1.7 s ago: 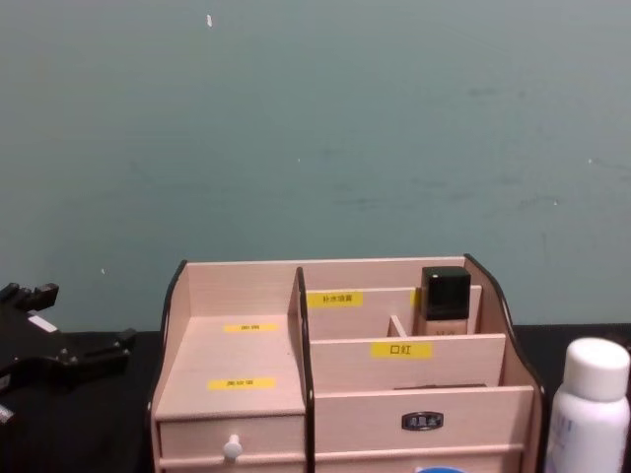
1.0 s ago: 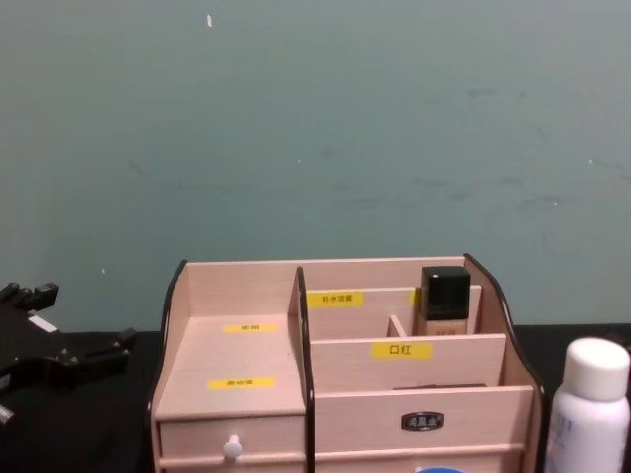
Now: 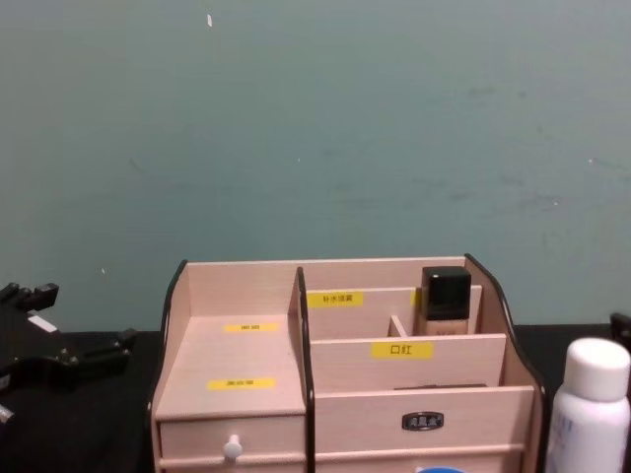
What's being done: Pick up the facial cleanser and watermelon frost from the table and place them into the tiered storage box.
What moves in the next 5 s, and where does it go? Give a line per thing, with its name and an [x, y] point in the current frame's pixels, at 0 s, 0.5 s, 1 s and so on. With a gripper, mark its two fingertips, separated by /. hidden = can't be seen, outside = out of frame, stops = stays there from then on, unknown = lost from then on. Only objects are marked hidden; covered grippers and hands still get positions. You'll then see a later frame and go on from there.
robot's right gripper: [621, 322]/outside [629, 258]/outside outside outside [612, 401]/outside [593, 428]/outside [557, 431]/[613, 381] [541, 430]/[596, 381] [544, 426]/[593, 383] [552, 417]/[585, 388] [552, 417]/[585, 388]

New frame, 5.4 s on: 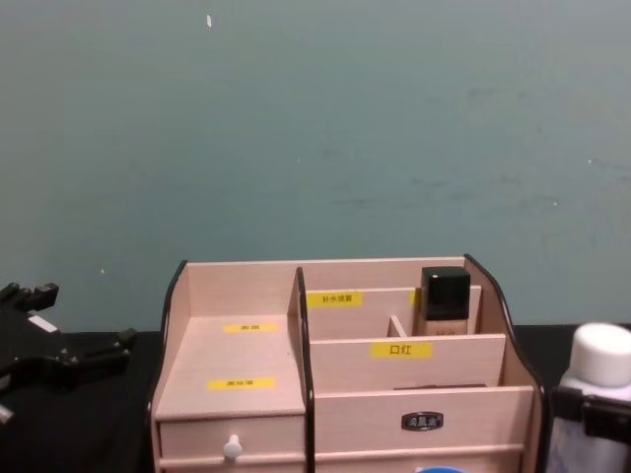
white spray bottle: [589, 439] [580, 363] [528, 253] [437, 219] [397, 222] [388, 224] [370, 235] [364, 241] [368, 253] [370, 274] [370, 287]
robot's right gripper: [561, 399]/[594, 372] [564, 316]/[597, 289] [493, 202]/[528, 178] [395, 181]/[432, 161] [367, 186]/[403, 168] [359, 190]/[394, 172] [341, 202]/[376, 184] [334, 209]/[369, 191] [341, 220]/[375, 202] [344, 244]/[377, 226] [343, 258]/[376, 241]

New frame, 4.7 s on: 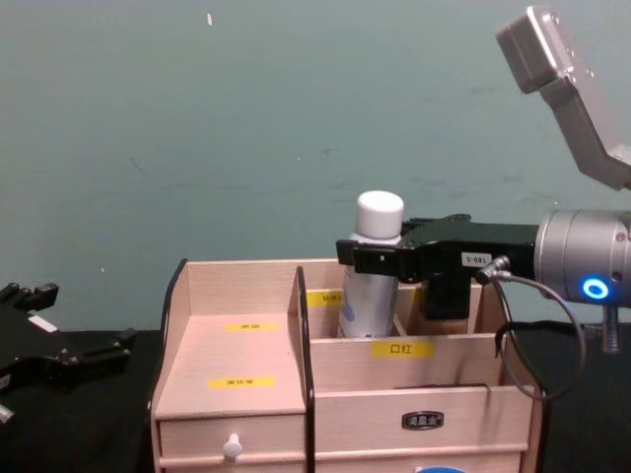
white spray bottle: [371, 284] [369, 289] [365, 301] [363, 307] stops
robot's right gripper: [345, 251]/[378, 233] [343, 258]/[376, 240] [336, 261]/[384, 235] [338, 232]/[393, 202] [348, 216]/[407, 184] [403, 342]/[462, 288] outside/[529, 445] outside/[533, 471] outside/[499, 467] outside/[483, 462] outside/[474, 463]

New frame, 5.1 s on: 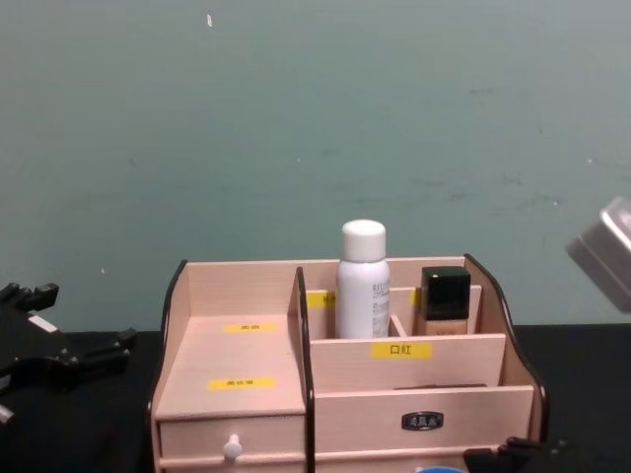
cream jar with blue lid: [437, 471] [437, 471] [437, 471] [437, 471] [433, 471] [427, 471] [324, 419] [274, 369] [243, 328] [242, 330] [241, 334]
robot's right gripper: outside/[472, 464] outside/[464, 468] outside/[464, 470] outside outside outside/[441, 426] [296, 410]/[341, 360] [212, 358]/[261, 313] [219, 311]/[266, 276] [218, 309]/[263, 275] [216, 330]/[261, 297]

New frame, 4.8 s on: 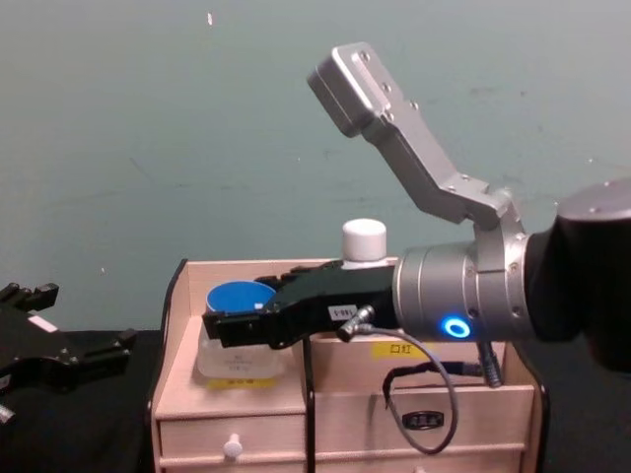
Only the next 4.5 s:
cream jar with blue lid: [241, 331] [242, 337] [244, 343] stops
robot's right gripper: [215, 323]/[261, 290] [216, 332]/[263, 297] [209, 293]/[274, 249] [210, 233]/[280, 190] [344, 152]/[419, 110] [528, 138]/[608, 101] [622, 218]/outside [619, 303]/outside [619, 298]/outside [620, 296]/outside

